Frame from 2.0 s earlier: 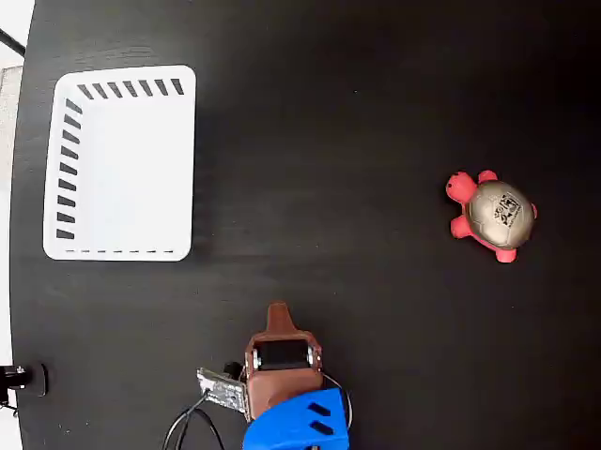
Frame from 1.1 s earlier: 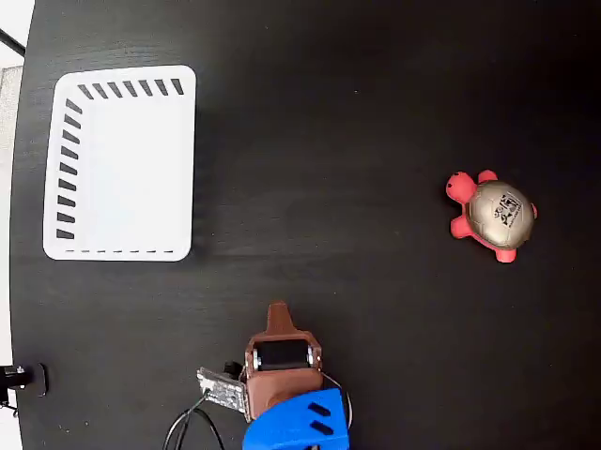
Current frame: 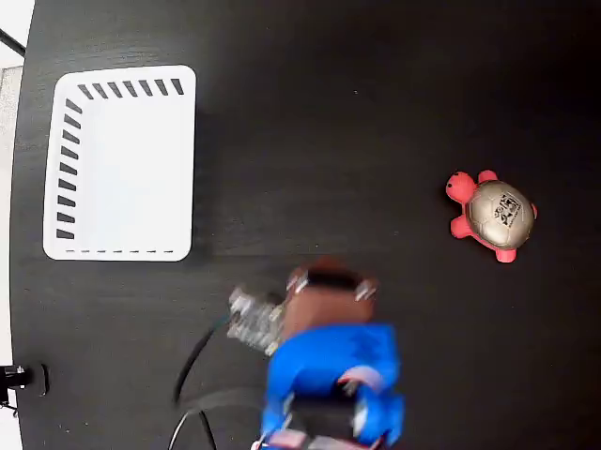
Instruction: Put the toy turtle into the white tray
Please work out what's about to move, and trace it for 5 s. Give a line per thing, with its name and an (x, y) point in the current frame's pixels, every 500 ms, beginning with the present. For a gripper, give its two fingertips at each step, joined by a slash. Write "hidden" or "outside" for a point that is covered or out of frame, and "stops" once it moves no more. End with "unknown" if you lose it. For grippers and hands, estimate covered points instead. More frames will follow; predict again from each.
red toy turtle with gold shell: (494, 215) (494, 215) (494, 215) (494, 215) (494, 215) (494, 215) (494, 215) (494, 215) (490, 221) (488, 223) (460, 192)
brown gripper on blue arm: (329, 260)/(327, 272) (436, 243)/(432, 253) (502, 223)/(486, 256) (534, 177)/(497, 261) (531, 183)/(493, 262) (528, 187)/(490, 260) (527, 183)/(486, 258) (519, 188)/(484, 256) (510, 199)/(483, 254) (505, 203)/(484, 250) (477, 169)/(458, 225)

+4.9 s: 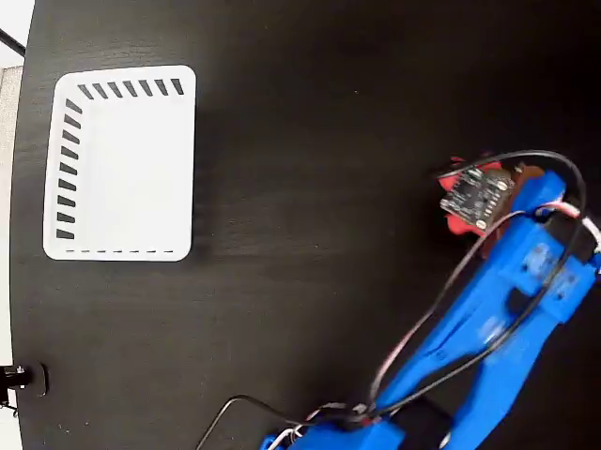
red toy turtle with gold shell: (492, 205) (370, 155) (250, 158) (130, 165) (112, 163) (123, 159) (130, 159) (136, 149) stops
brown gripper on blue arm: (510, 186)/(487, 236) (386, 124)/(375, 192) (257, 127)/(262, 192) (127, 135)/(149, 195) (105, 136)/(128, 191) (115, 132)/(137, 187) (121, 128)/(141, 187) (118, 112)/(139, 188) (102, 130)/(132, 197) (203, 163)/(217, 205) (243, 206)/(250, 235)

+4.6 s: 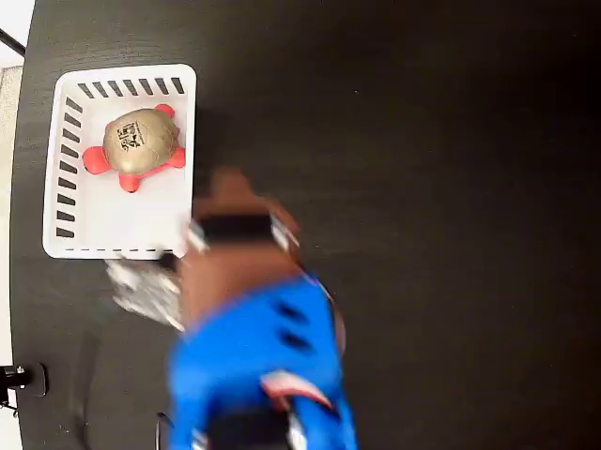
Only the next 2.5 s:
brown gripper on blue arm: (226, 170)/(237, 206) (247, 215)/(254, 242) (268, 260)/(271, 278) (287, 303)/(287, 311) stops

